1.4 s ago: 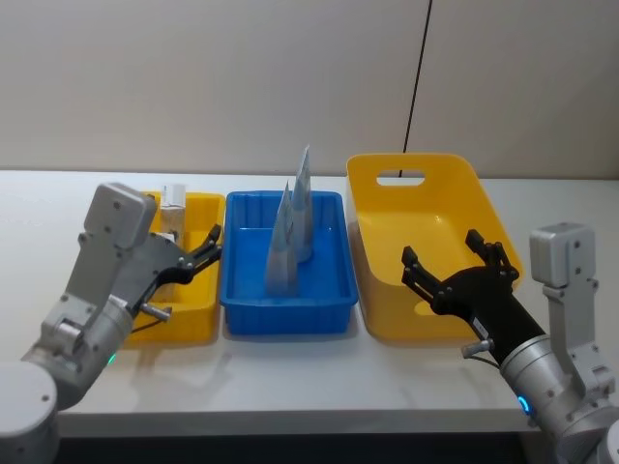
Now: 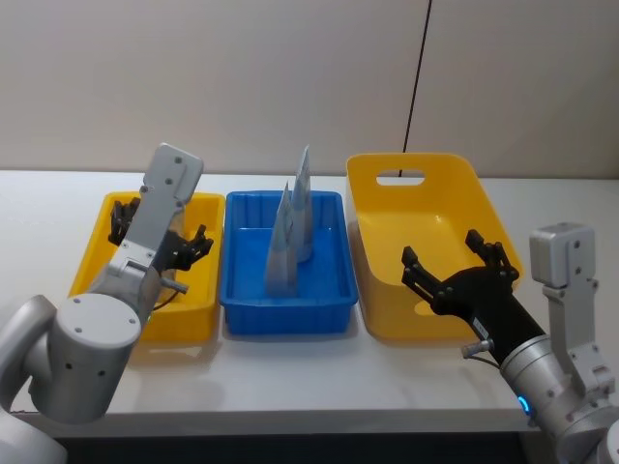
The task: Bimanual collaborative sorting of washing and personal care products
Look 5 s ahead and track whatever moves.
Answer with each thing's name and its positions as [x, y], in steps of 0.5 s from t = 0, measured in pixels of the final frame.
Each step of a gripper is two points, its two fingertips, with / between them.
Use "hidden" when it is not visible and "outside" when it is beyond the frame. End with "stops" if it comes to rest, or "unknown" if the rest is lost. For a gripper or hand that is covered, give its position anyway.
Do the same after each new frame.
white marbled soap box: hidden hidden [161, 267] [161, 267] hidden hidden [161, 267] [160, 266] [159, 266] [158, 265] [148, 252]
robot's left gripper: [137, 203]/[197, 230] [142, 222]/[202, 247] [142, 234]/[204, 255] [147, 244]/[208, 263] [145, 250]/[205, 268] [144, 253]/[203, 270] [134, 252]/[194, 267] [131, 252]/[190, 267] [134, 254]/[189, 268] [142, 260]/[173, 266] [140, 264]/[161, 268]

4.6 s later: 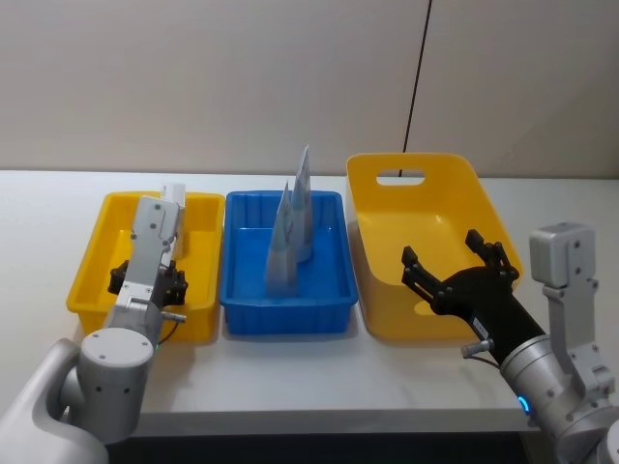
white marbled soap box: [158, 265] [145, 249] [135, 236] hidden [152, 149] [179, 157] [205, 166] [222, 190] [233, 225] [243, 260] [246, 280]
robot's left gripper: [144, 262]/[168, 267] [138, 262]/[158, 267] [118, 218]/[140, 226] [116, 166]/[138, 179] [135, 137]/[156, 153] [162, 130]/[181, 149] [190, 138]/[206, 160] [226, 173]/[236, 199] [249, 223]/[255, 250] [240, 243]/[245, 270] [238, 257]/[242, 285]

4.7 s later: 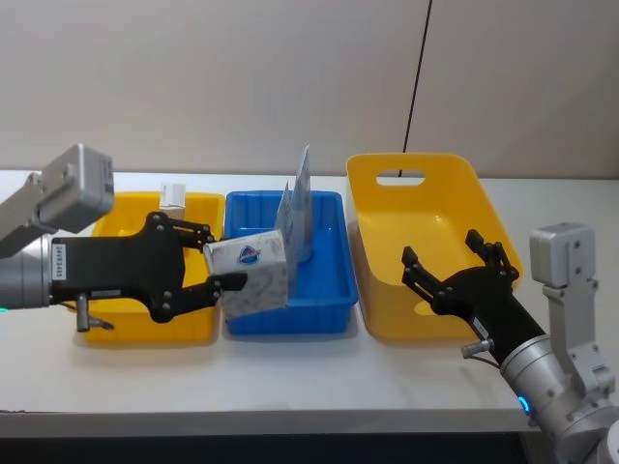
robot's right gripper: [408, 250]/[471, 232] [408, 250]/[471, 232] [408, 250]/[471, 232] [413, 238]/[476, 221] [398, 229]/[457, 206] [372, 231]/[423, 197] [350, 243]/[390, 197] [339, 265]/[362, 209] [333, 296]/[338, 232] [318, 324]/[307, 254] [291, 330]/[279, 259]

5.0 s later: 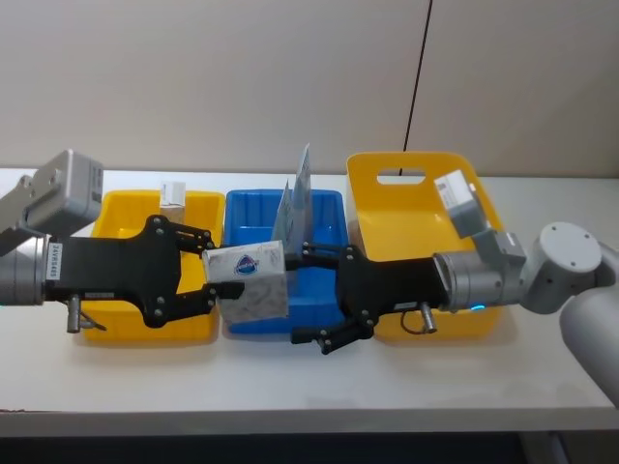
white marbled soap box: [247, 282] [247, 283] [247, 284] [248, 285] [267, 280] [286, 275] [315, 264] [353, 246] [386, 228] [411, 209] [427, 190]
robot's left gripper: [239, 256]/[241, 285] [239, 256]/[241, 285] [239, 256]/[241, 285] [239, 257]/[241, 285] [240, 240]/[244, 303] [238, 231]/[243, 312] stops
robot's right gripper: [291, 330]/[279, 259] [267, 329]/[258, 257] [250, 319]/[244, 271] [247, 309]/[244, 282] [243, 308]/[241, 281] [265, 302]/[263, 275] [315, 284]/[316, 258] [354, 266]/[360, 242] [384, 244]/[394, 224] [414, 224]/[428, 208] [426, 206]/[443, 193]

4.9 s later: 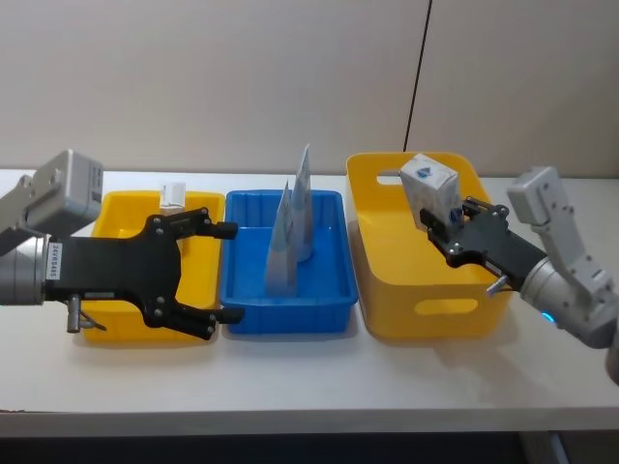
white marbled soap box: [431, 193] [410, 177] [394, 162] [403, 154] [412, 170] [403, 234] [389, 234] [392, 246] stops
robot's right gripper: [425, 210]/[442, 197] [405, 192]/[424, 182] [385, 177]/[404, 168] [397, 170]/[416, 164] [406, 168]/[425, 162] [390, 163]/[431, 153] [375, 153]/[429, 139] [355, 162]/[410, 145] [324, 197]/[381, 178] [306, 221]/[362, 201] [286, 229]/[343, 209]

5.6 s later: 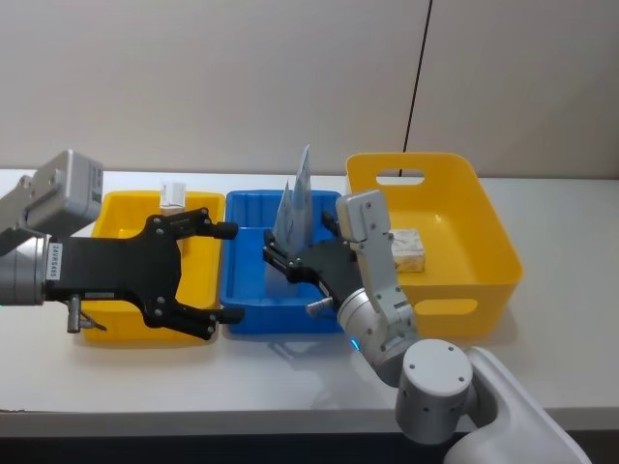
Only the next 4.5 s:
light blue refill pouch: [281, 246] [281, 246] [281, 246] [281, 245] [277, 243] [276, 241] [279, 236] [275, 207] [279, 174] [317, 147]
robot's right gripper: [268, 232]/[323, 212] [260, 228]/[315, 208] [249, 220]/[303, 199] [250, 218]/[291, 201] [262, 211]/[277, 205] [272, 206]/[274, 206] [275, 200]/[277, 199] [273, 171]/[275, 170] [278, 133]/[280, 132] [323, 104]/[325, 103]

